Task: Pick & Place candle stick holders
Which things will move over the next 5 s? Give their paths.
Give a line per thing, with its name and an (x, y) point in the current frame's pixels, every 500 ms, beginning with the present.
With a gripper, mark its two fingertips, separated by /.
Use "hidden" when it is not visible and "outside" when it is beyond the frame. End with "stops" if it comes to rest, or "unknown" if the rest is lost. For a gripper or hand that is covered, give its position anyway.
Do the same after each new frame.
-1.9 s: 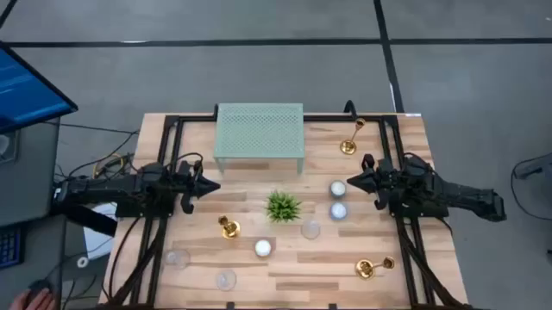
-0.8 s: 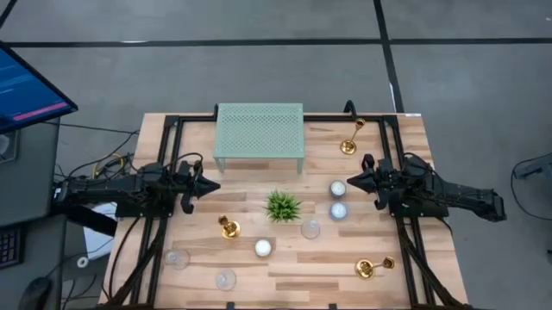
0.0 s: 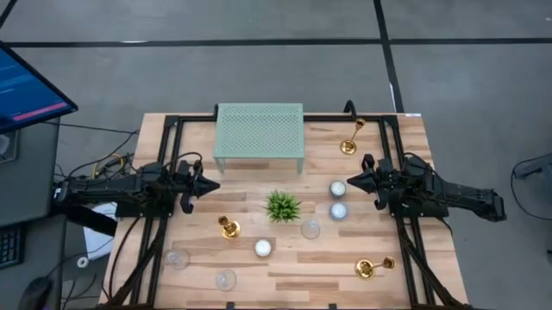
robot's left gripper: (221, 186)/(221, 186) (219, 180)/(218, 180) (209, 162)/(208, 162) (210, 153)/(210, 154) (232, 146)/(230, 150) (242, 145)/(238, 157) (236, 183)/(233, 194) (224, 189)/(222, 200) (211, 203)/(208, 215) (207, 211)/(206, 222) (220, 211)/(219, 222)
robot's right gripper: (348, 181)/(348, 181) (347, 181)/(347, 181) (348, 181)/(348, 181) (353, 174)/(353, 174) (358, 162)/(358, 162) (371, 156)/(370, 152) stops

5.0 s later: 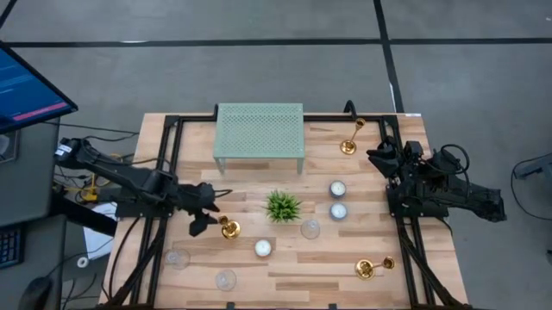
short gold candlestick holder: (229, 227) (229, 227) (229, 229) (229, 232) (235, 218) (237, 157) (236, 119) (233, 101) (231, 102) stops
robot's left gripper: (220, 211)/(219, 222) (224, 221)/(223, 232) (233, 226)/(232, 237) (233, 231)/(233, 231) (237, 218)/(237, 219) (234, 146)/(235, 146) (238, 107)/(238, 107) (232, 95)/(232, 95) stops

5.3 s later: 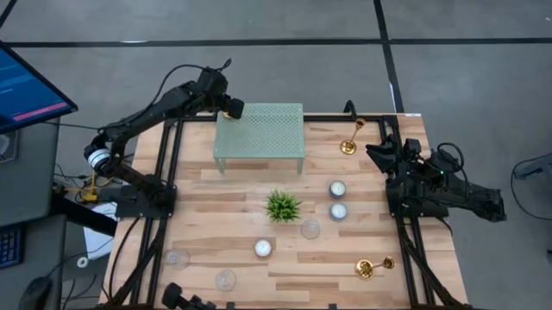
robot's left gripper: (229, 98)/(230, 99) (229, 101)/(230, 101) (229, 100)/(231, 101) (230, 99)/(231, 100) (229, 97)/(233, 100) (225, 93)/(236, 102) (219, 95)/(230, 104) (215, 115)/(223, 124) (194, 106)/(198, 109) (195, 101)/(195, 101) (192, 101)/(192, 101)
robot's right gripper: (367, 151)/(367, 146) (368, 151)/(367, 146) (368, 151)/(367, 146) (368, 151)/(367, 146) (368, 151)/(367, 146) (368, 151)/(367, 146) (367, 151)/(367, 146) (368, 142)/(368, 138) (365, 121)/(368, 119) (384, 141)/(385, 141) (368, 158)/(375, 156)

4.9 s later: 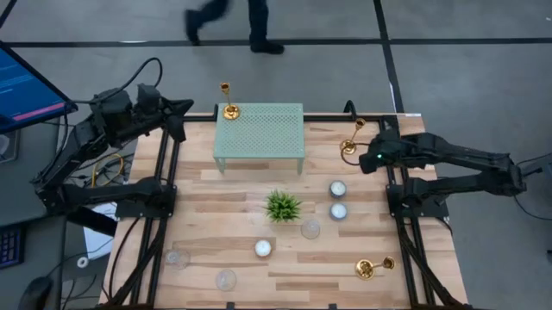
robot's right gripper: (373, 156)/(376, 155) (355, 157)/(369, 152) (350, 150)/(363, 144) (345, 146)/(357, 139) (342, 149)/(353, 143) (344, 146)/(355, 139) (346, 135)/(358, 129) (347, 138)/(349, 137) (348, 137)/(348, 137) (344, 145)/(348, 142) (341, 136)/(352, 129)

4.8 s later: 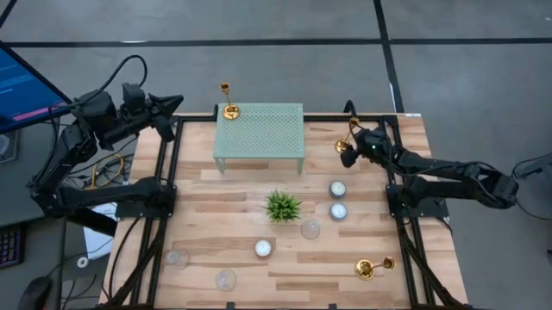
tall gold candlestick holder: (347, 138) (347, 138) (347, 138) (347, 132) (331, 121) (292, 107) (259, 98) (257, 98) (254, 97) (260, 94) (260, 99)
robot's right gripper: (342, 141)/(352, 134) (341, 135)/(352, 128) (343, 133)/(348, 129) (339, 134)/(340, 134) (349, 103)/(349, 103) (288, 90)/(288, 90) (255, 96)/(255, 96) (255, 94)/(255, 94) (252, 94)/(252, 94) (259, 86)/(259, 86) (260, 93)/(260, 93)

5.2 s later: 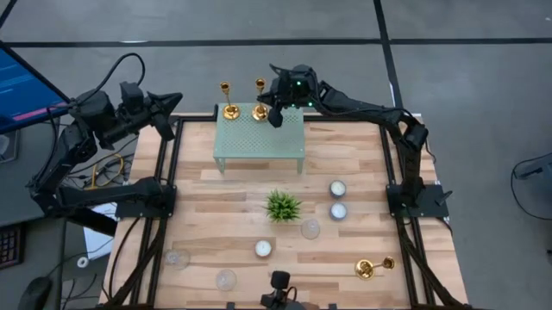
robot's right gripper: (259, 96)/(259, 96) (259, 94)/(259, 94) (260, 94)/(260, 94) (257, 98)/(257, 98) (255, 99)/(255, 99) (256, 101)/(257, 99) (257, 105)/(261, 96) (291, 122)/(294, 108) (371, 158)/(379, 145) (392, 203)/(401, 195) (392, 222)/(394, 209)

